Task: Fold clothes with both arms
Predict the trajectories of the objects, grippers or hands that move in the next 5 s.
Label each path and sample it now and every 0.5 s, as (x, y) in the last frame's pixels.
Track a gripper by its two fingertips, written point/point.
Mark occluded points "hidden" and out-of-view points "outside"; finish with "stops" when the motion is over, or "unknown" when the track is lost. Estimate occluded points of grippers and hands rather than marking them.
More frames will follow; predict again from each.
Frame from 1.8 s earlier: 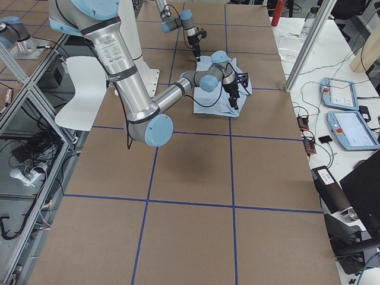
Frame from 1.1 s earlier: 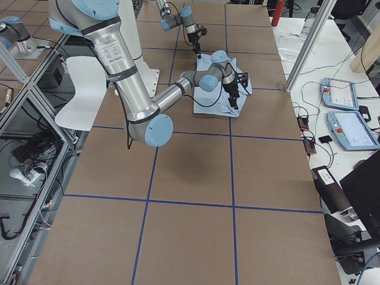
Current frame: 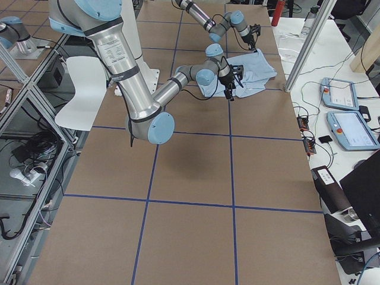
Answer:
robot's left gripper: (255, 53)/(255, 53) (261, 49)/(261, 51) (255, 40)/(252, 47) stops
robot's right gripper: (234, 89)/(233, 100) (231, 83)/(229, 94) (231, 83)/(227, 93) (235, 88)/(232, 96) (238, 88)/(236, 95) (238, 90)/(235, 96) (236, 92)/(234, 97) (236, 94)/(235, 94) stops

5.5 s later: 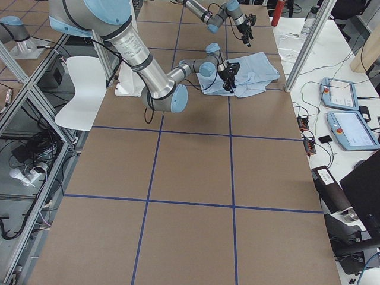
light blue shirt: (240, 75) (240, 75) (239, 76) (234, 80) (229, 84) (225, 87) stops
robot's right gripper: (234, 89)/(232, 93) (233, 90)/(231, 93) (231, 92)/(231, 92) (228, 92)/(228, 92) (214, 94)/(214, 94) (206, 98)/(206, 98) (212, 93)/(211, 94) (223, 78)/(221, 84) (223, 81)/(221, 86) (220, 85)/(220, 88) (219, 87)/(220, 90)

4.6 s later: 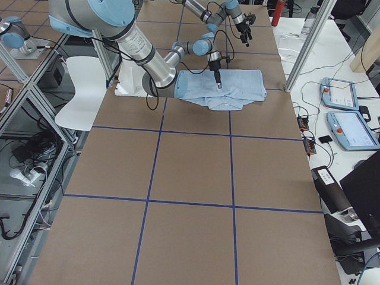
robot's left gripper: (251, 40)/(248, 47) (251, 40)/(248, 47) (251, 40)/(248, 47) (250, 40)/(247, 47) (250, 40)/(247, 47) (250, 40)/(247, 46) (231, 47)/(229, 50) (202, 53)/(201, 54) (185, 63)/(185, 67) (183, 70)/(184, 73) (183, 71)/(184, 74)
robot's right gripper: (220, 85)/(220, 89) (219, 88)/(220, 90) (219, 90)/(220, 92) (220, 97)/(222, 99) (221, 110)/(224, 112) (220, 100)/(222, 105) (213, 88)/(212, 99) (207, 93)/(206, 106) stops

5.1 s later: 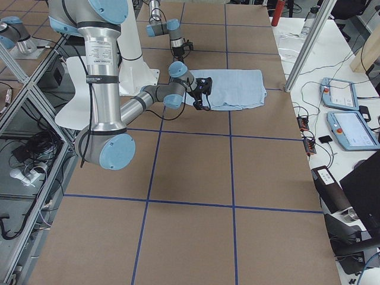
robot's right gripper: (206, 95)/(204, 108) (206, 95)/(204, 108) (206, 95)/(204, 108) (206, 94)/(203, 107) (201, 90)/(194, 101) (190, 84)/(183, 91) (186, 87)/(178, 93) (185, 91)/(178, 97) (184, 92)/(177, 97) stops

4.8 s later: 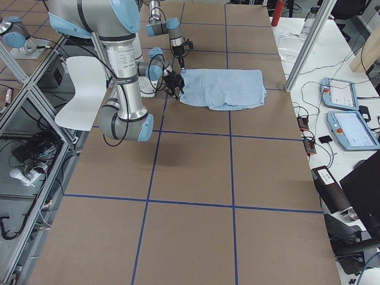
light blue shirt: (223, 89) (223, 89) (223, 89) (223, 88) (221, 87) (209, 85) (201, 84) (206, 85) (210, 86) (213, 87) (214, 87)
robot's left gripper: (184, 73)/(184, 73) (184, 73)/(184, 73) (184, 73)/(184, 73) (184, 72)/(184, 72) (182, 65)/(182, 65) (176, 46)/(176, 46) (178, 48)/(178, 48) (199, 54)/(199, 54) (219, 59)/(219, 59) (230, 64)/(230, 64) (234, 68)/(234, 68)
robot's right gripper: (183, 94)/(178, 98) (184, 94)/(179, 98) (184, 94)/(181, 96) (183, 94)/(183, 95) (182, 86)/(182, 86) (169, 72)/(169, 72) (174, 72)/(174, 72) (194, 75)/(194, 76) (216, 84)/(216, 84) (226, 86)/(226, 86) (231, 88)/(231, 88)

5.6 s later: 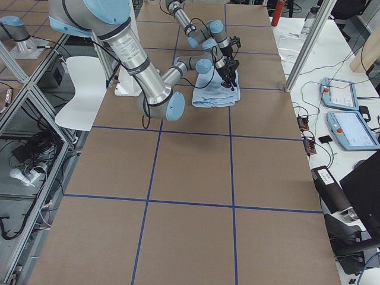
robot's left gripper: (235, 68)/(235, 69) (231, 61)/(231, 66) (219, 61)/(217, 66) (211, 66)/(209, 73) (214, 63)/(211, 70) (215, 58)/(212, 66) (212, 58)/(209, 65) (208, 60)/(205, 67) (207, 61)/(203, 68) (209, 53)/(205, 60) (211, 47)/(207, 53)
robot's right gripper: (235, 87)/(233, 90) (237, 79)/(231, 89) (235, 79)/(230, 88) (235, 79)/(229, 89) (235, 80)/(229, 90) (235, 81)/(229, 91) (235, 81)/(229, 91) (235, 82)/(229, 92) (235, 82)/(229, 92) (233, 81)/(227, 91) (209, 83)/(204, 92)

